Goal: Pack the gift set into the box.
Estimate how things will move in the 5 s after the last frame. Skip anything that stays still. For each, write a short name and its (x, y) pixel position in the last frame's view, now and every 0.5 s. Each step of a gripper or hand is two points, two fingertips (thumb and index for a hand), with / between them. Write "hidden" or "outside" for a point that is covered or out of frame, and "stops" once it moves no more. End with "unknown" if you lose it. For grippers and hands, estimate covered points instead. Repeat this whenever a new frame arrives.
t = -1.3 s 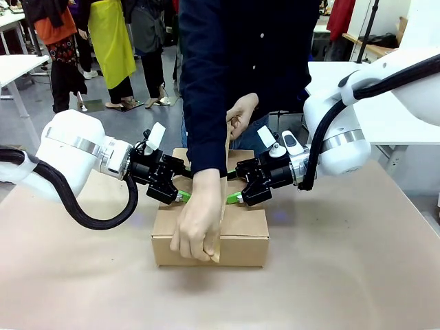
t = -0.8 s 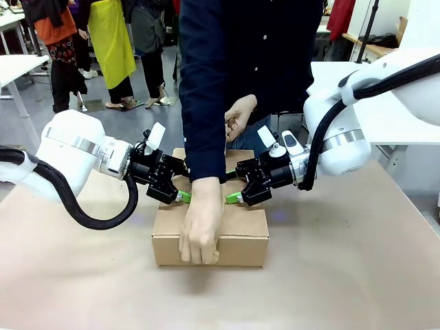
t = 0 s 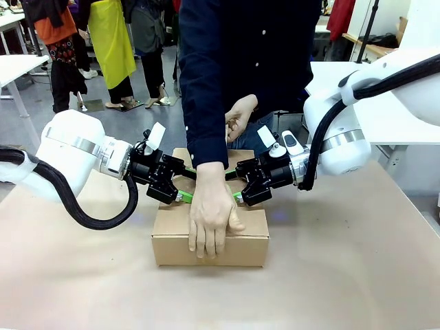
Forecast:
brown packing tape strip: (214, 190) (213, 190) (213, 190) (213, 190) (212, 190) (212, 190) (212, 190) (212, 192) (212, 195) (212, 198) (212, 199)
hand on the left: (244, 228)/(220, 253) (242, 201)/(222, 237) (238, 182)/(222, 222) (235, 170)/(221, 207) (235, 158)/(220, 192) (233, 154)/(219, 187) (229, 160)/(219, 186) (229, 157)/(219, 182) (229, 144)/(221, 170) (226, 128)/(223, 155) (203, 148)/(203, 162)
hand on the right: (221, 120)/(228, 140) (217, 119)/(225, 139) (213, 122)/(224, 140) (214, 128)/(225, 143) (213, 126)/(223, 140) (208, 122)/(215, 135) (206, 125)/(212, 136) (213, 127)/(217, 139) (217, 131)/(221, 143) (217, 135)/(223, 148) (243, 137)/(252, 147)

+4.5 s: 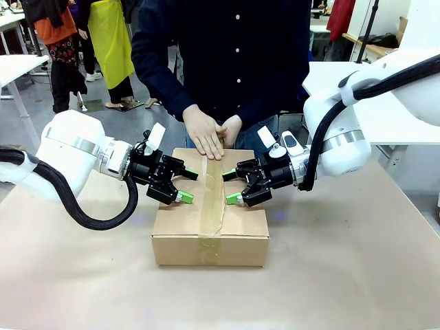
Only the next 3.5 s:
hand on the left: (226, 128)/(223, 155) (203, 148)/(203, 162) outside outside outside outside outside outside
hand on the right: (217, 135)/(223, 148) (243, 137)/(252, 147) outside outside outside outside (270, 159)/(275, 170) (269, 159)/(274, 171)
robot's left gripper: (193, 200)/(198, 177) (193, 200)/(198, 177) (193, 200)/(198, 177) (193, 200)/(198, 177) (193, 200)/(198, 177) (160, 187)/(168, 168) (62, 176)/(71, 166) (79, 173)/(89, 160)
robot's right gripper: (223, 180)/(226, 200) (223, 180)/(226, 200) (223, 180)/(226, 200) (223, 180)/(226, 200) (223, 180)/(226, 200) (254, 167)/(257, 183) (364, 168)/(365, 173) (345, 160)/(348, 168)

